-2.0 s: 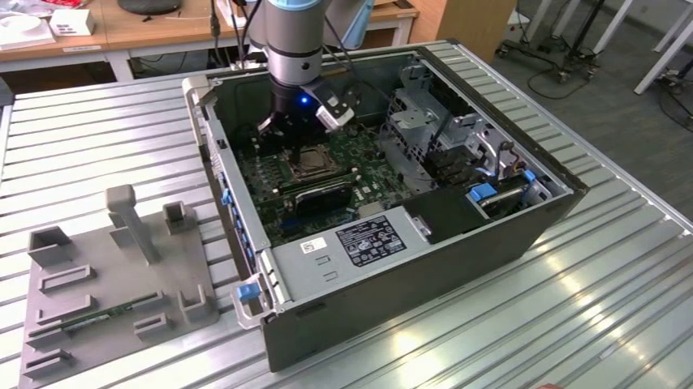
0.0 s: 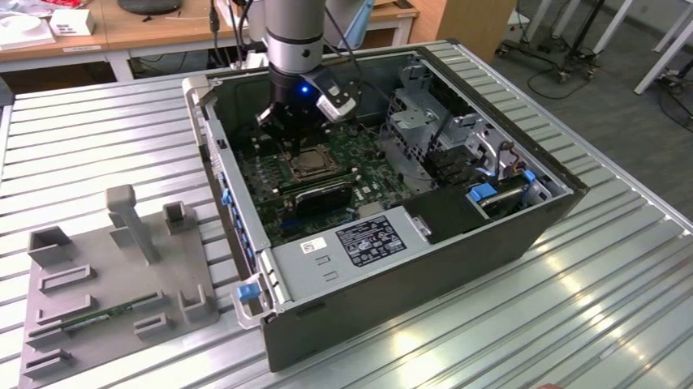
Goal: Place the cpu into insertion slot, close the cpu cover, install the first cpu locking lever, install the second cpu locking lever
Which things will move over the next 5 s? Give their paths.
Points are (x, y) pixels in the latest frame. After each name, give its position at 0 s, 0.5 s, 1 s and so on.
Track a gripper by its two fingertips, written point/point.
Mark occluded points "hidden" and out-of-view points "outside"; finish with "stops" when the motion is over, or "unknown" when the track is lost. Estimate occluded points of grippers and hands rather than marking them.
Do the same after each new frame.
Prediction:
gripper: (296, 155)/(296, 155) (299, 154)/(299, 154) (305, 152)/(304, 152) (310, 151)/(309, 151) (312, 154)/(312, 154) stops

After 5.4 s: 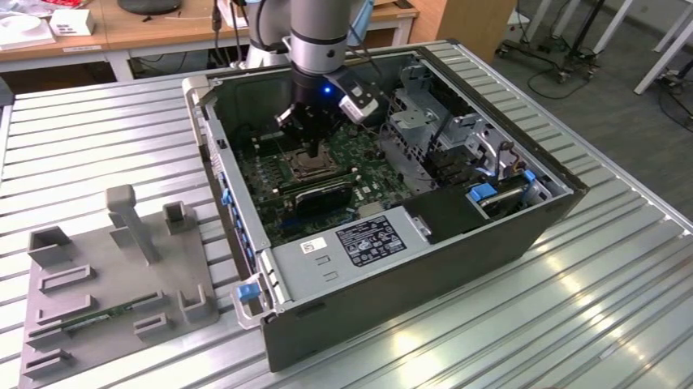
gripper: (313, 155)/(313, 155) (312, 156)/(311, 156) (308, 157)/(307, 157) (302, 158)/(301, 159) (295, 160)/(295, 160) (292, 161)/(291, 161) (291, 161)/(290, 162) (291, 161)/(290, 161) (291, 159)/(290, 159) stops

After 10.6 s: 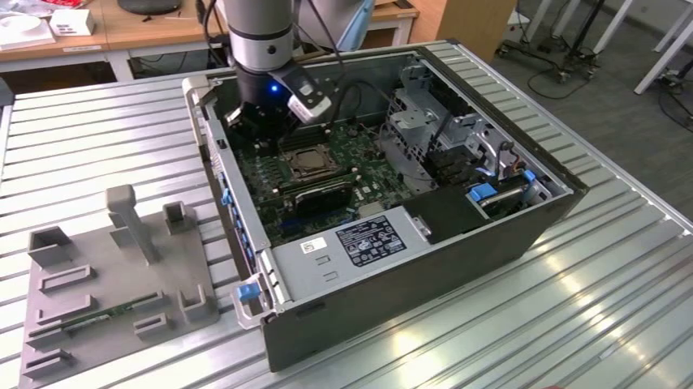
gripper: (275, 155)/(275, 155) (274, 153)/(273, 153) (273, 153)/(273, 153) (273, 152)/(273, 152) (273, 151)/(272, 151) (273, 151)/(272, 151) (273, 151)/(272, 151) (272, 149)/(272, 149) (271, 147)/(270, 147) stops

